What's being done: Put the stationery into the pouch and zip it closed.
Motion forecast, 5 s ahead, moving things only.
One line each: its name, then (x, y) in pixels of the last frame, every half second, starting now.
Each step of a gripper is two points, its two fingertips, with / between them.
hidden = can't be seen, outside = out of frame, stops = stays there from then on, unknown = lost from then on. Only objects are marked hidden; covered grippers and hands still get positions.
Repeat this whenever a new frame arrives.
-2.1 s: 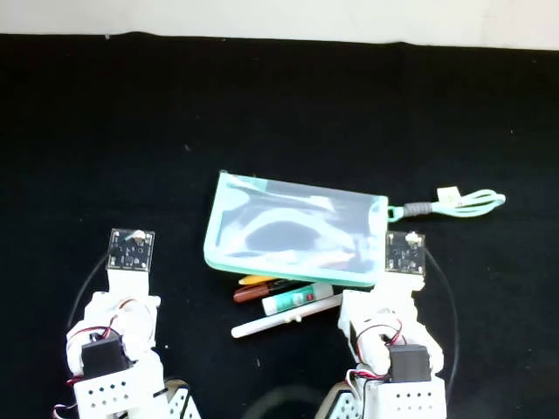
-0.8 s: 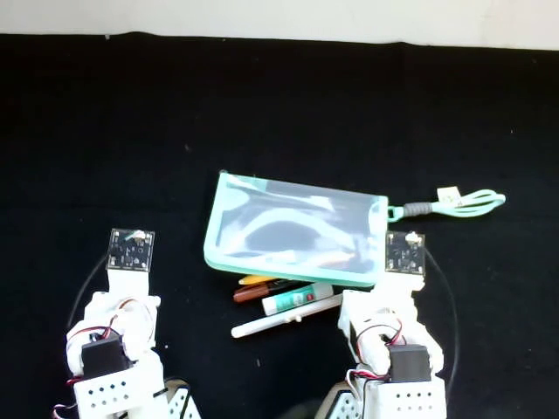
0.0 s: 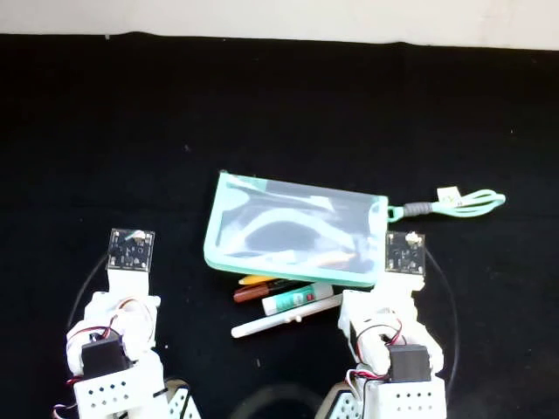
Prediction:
left gripper: (142, 295)/(134, 294) (139, 291)/(130, 290) (128, 282)/(120, 281) (117, 265)/(109, 263) (109, 229)/(100, 227) (158, 168)/(148, 165) (224, 183)/(184, 167) (252, 202)/(199, 179) (255, 224)/(200, 199) stops
right gripper: (367, 279)/(376, 279) (371, 276)/(380, 276) (377, 271)/(386, 271) (389, 253)/(398, 253) (408, 216)/(418, 216) (411, 179)/(431, 179) (427, 188)/(458, 191) (443, 196)/(476, 202) (457, 203)/(488, 213) (461, 201)/(481, 214) (470, 204)/(481, 213)

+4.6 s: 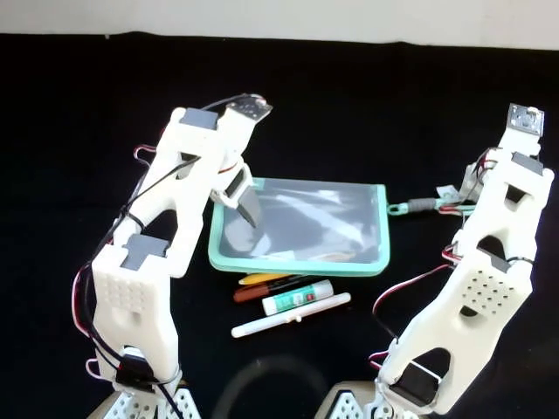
translucent mint zipper pouch: (300, 225) (300, 225) (300, 227) (300, 228) (301, 223) (297, 217) (280, 221) (261, 220) (255, 232) (257, 232) (255, 219)
left gripper: (256, 228)/(200, 203) (256, 228)/(200, 203) (257, 229)/(200, 203) (255, 232)/(200, 205) (255, 228)/(200, 201) (254, 217)/(199, 190) (239, 220)/(196, 196) (215, 244)/(188, 222) (206, 273)/(184, 251) (209, 290)/(188, 266) (210, 292)/(189, 268)
right gripper: (461, 200)/(479, 214) (472, 205)/(482, 213) (485, 207)/(493, 214) (485, 162)/(493, 167) (463, 101)/(473, 103) (402, 48)/(414, 45) (336, 26)/(349, 18) (298, 14)/(312, 3) (241, 7)/(256, 0) (208, 1)/(222, 0) (237, 0)/(251, 0)

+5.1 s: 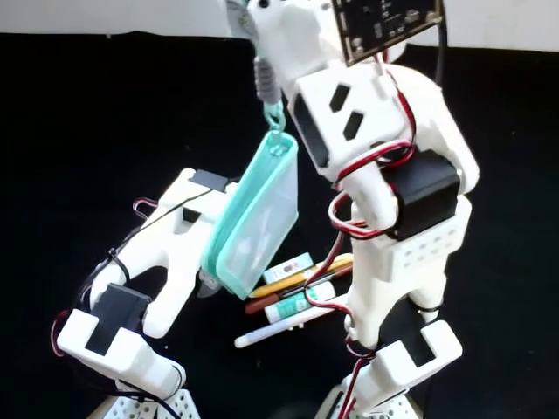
translucent mint zipper pouch: (254, 216) (250, 205) (277, 210) (305, 202) (286, 191) (264, 187) (253, 185) (241, 185) (234, 187) (232, 189) (228, 198)
eraser in light blue sleeve: (287, 268) (287, 267) (288, 267) (297, 264) (306, 261) (306, 258) (305, 255) stops
left gripper: (210, 292)/(189, 268) (200, 274)/(182, 251) (191, 292)/(175, 260) (191, 327)/(181, 285) (197, 337)/(190, 294) (194, 327)/(182, 286) (162, 296)/(139, 269) (117, 254)/(78, 246) (96, 196)/(44, 198) (117, 163)/(53, 164) (133, 152)/(63, 151)
right gripper: (245, 0)/(259, 0) (273, 0)/(286, 0) (325, 0)/(338, 0) (337, 0)/(350, 0) (287, 0)/(300, 0) (255, 0)/(268, 0) (240, 6)/(253, 3) (221, 17)/(233, 8) (191, 44)/(202, 32) (174, 75)/(185, 63) (184, 88)/(195, 74)

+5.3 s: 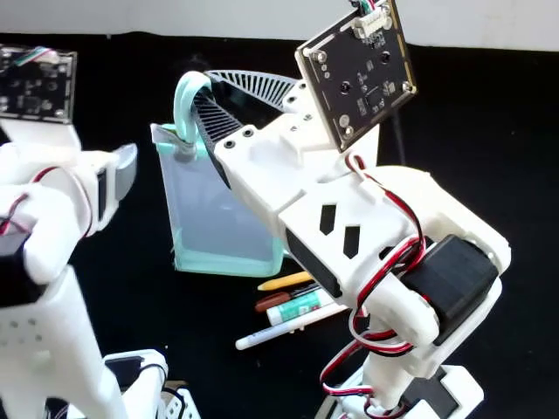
translucent mint zipper pouch: (224, 206) (224, 203) (224, 203) (224, 203) (217, 203) (215, 199) (215, 201) (214, 201) (212, 200) (209, 198) (204, 195)
left gripper: (134, 145)/(64, 142) (147, 97)/(80, 96) (173, 109)/(110, 102) (185, 116)/(129, 107) (155, 145)/(145, 140) (158, 150)/(150, 146) (156, 158)/(148, 154) (153, 158)/(145, 154) (152, 158)/(144, 154) (148, 158)/(140, 154) (136, 157)/(128, 152)
right gripper: (196, 90)/(207, 74) (197, 94)/(209, 79) (197, 94)/(209, 79) (197, 94)/(209, 79) (197, 94)/(209, 79) (218, 83)/(228, 69) (299, 54)/(313, 44) (364, 65)/(378, 58) (404, 72)/(419, 67) (408, 90)/(424, 88) (383, 146)/(416, 144)

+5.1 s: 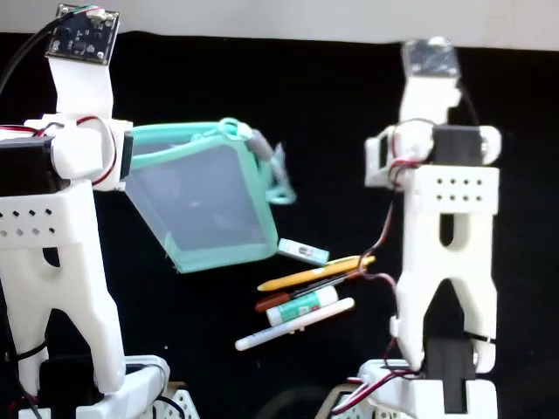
translucent mint zipper pouch: (203, 195) (212, 193) (217, 229) (220, 231) (219, 224) (199, 188) (169, 177) (151, 171) (152, 170) (152, 170) (165, 178)
eraser in light blue sleeve: (305, 253) (305, 253) (307, 253) (307, 253) (307, 253) (307, 253) (307, 253) (307, 253) hidden hidden (263, 189)
left gripper: (134, 156)/(126, 152) (149, 149)/(141, 145) (156, 222)/(148, 217) (167, 229)/(159, 225) (172, 232)/(164, 227) (151, 214)/(143, 210) (126, 204)/(118, 200) (111, 197)/(103, 193) (111, 196)/(103, 192) (111, 196)/(103, 192) (123, 202)/(115, 198)
right gripper: (376, 159)/(414, 157) (361, 177)/(397, 172) (361, 177)/(397, 172) (361, 178)/(397, 172) (361, 178)/(397, 173) (353, 185)/(388, 178) (314, 221)/(343, 203) (292, 251)/(314, 225) (296, 269)/(309, 243) (293, 262)/(302, 247) (267, 215)/(278, 203)

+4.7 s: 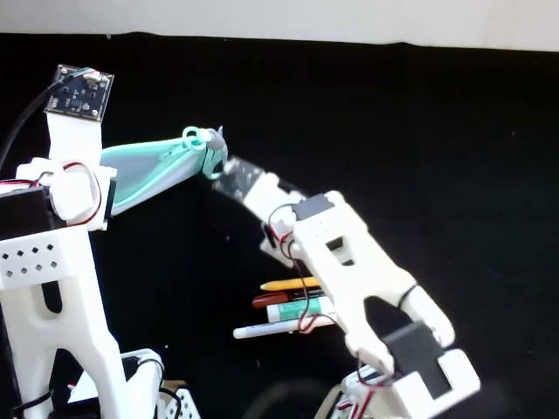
translucent mint zipper pouch: (152, 170) (173, 182) (169, 170) (174, 185) (175, 175) (175, 155) (172, 145) (172, 144) (172, 144) (170, 145) (168, 146)
eraser in light blue sleeve: hidden (263, 189) (210, 157) (200, 141) (183, 124) (163, 106) (157, 104) (164, 105) (169, 105) hidden hidden
left gripper: (111, 196)/(103, 192) (131, 206)/(123, 203) (139, 215)/(131, 211) (143, 223)/(135, 220) (144, 207)/(136, 203) (143, 189)/(135, 185) (130, 164)/(123, 160) (130, 158)/(122, 154) (129, 157)/(121, 154) (125, 158)/(117, 155) (121, 159)/(114, 155)
right gripper: (284, 247)/(293, 233) (256, 193)/(268, 182) (197, 158)/(218, 145) (185, 141)/(208, 131) (166, 124)/(192, 115) (147, 107)/(172, 99) (141, 102)/(166, 97) (141, 111)/(175, 99) (141, 120)/(178, 104) (141, 126)/(170, 112) (141, 130)/(163, 119)

